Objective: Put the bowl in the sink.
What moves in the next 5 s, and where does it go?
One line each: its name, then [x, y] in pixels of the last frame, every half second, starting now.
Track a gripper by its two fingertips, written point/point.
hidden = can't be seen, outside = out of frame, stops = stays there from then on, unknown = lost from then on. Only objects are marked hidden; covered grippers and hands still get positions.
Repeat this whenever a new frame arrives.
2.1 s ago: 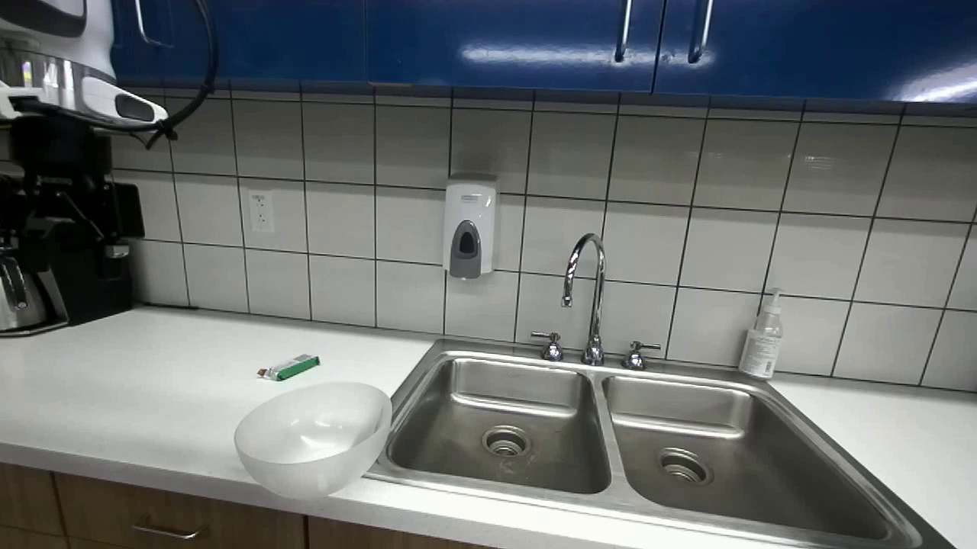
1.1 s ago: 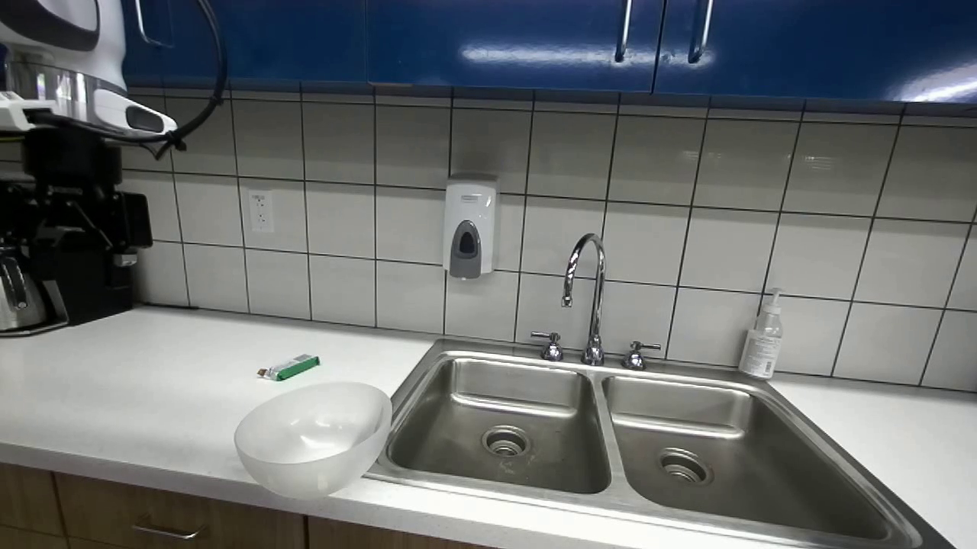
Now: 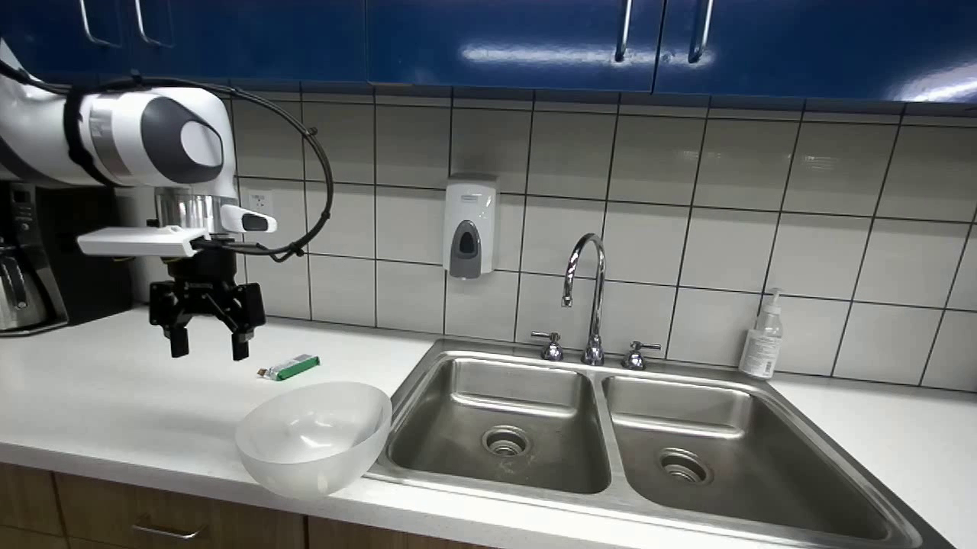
translucent plastic bowl: [313, 438] [313, 438] [313, 438] [313, 438] [313, 438] [313, 438] [314, 436] [320, 425] [339, 392] [355, 347] [386, 335]
gripper: [240, 357]/[181, 356] [270, 368]/[215, 365] [283, 380]/[230, 375] [285, 405]/[231, 401] [286, 431]/[231, 428] [285, 429]/[242, 427] [271, 430]/[259, 429] [273, 420]/[269, 420] [290, 380]/[286, 380] [308, 335]/[304, 335] [344, 324]/[340, 324]

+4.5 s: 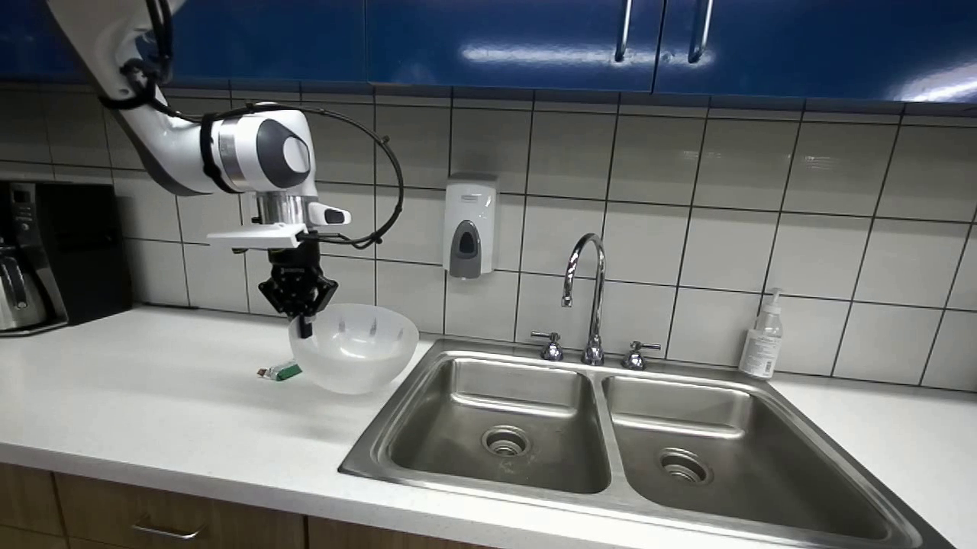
translucent plastic bowl: [353, 348] [385, 335] [408, 346] [440, 360] [472, 373] [503, 387] [507, 408] [511, 427] [511, 432] [511, 437] [511, 442]
gripper: [306, 337]/[302, 337] [341, 324]/[338, 323] [366, 335]/[362, 334] [415, 345]/[412, 344] [452, 354]/[450, 354] [464, 375]/[462, 375] [466, 397]/[463, 396] [474, 413]/[472, 413] [476, 423]/[474, 423] [477, 419]/[473, 418] [487, 415]/[467, 412]

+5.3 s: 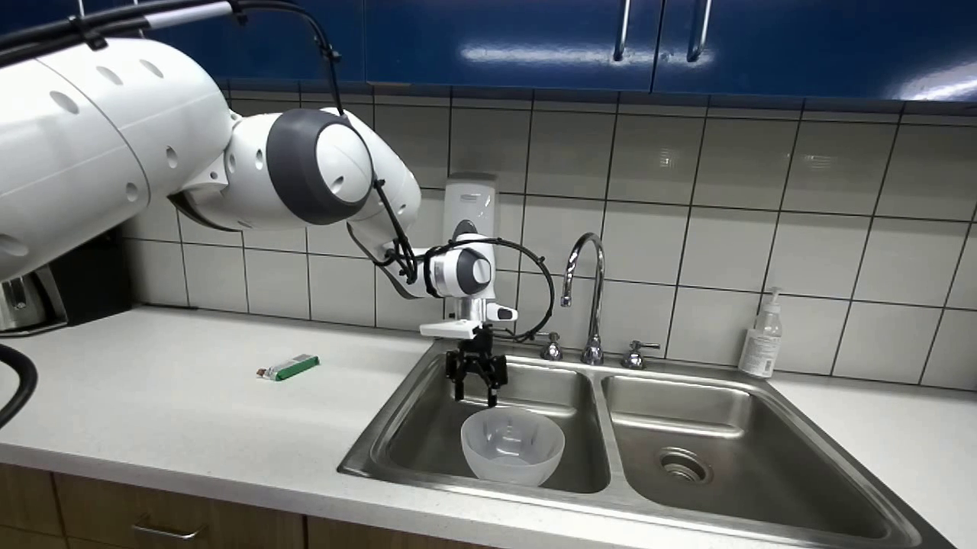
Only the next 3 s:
gripper: [492, 408]/[460, 403] [494, 378]/[461, 374] [496, 353]/[461, 348] [466, 342]/[430, 337] [418, 349]/[378, 344] [348, 358]/[297, 354] [300, 361]/[240, 359]

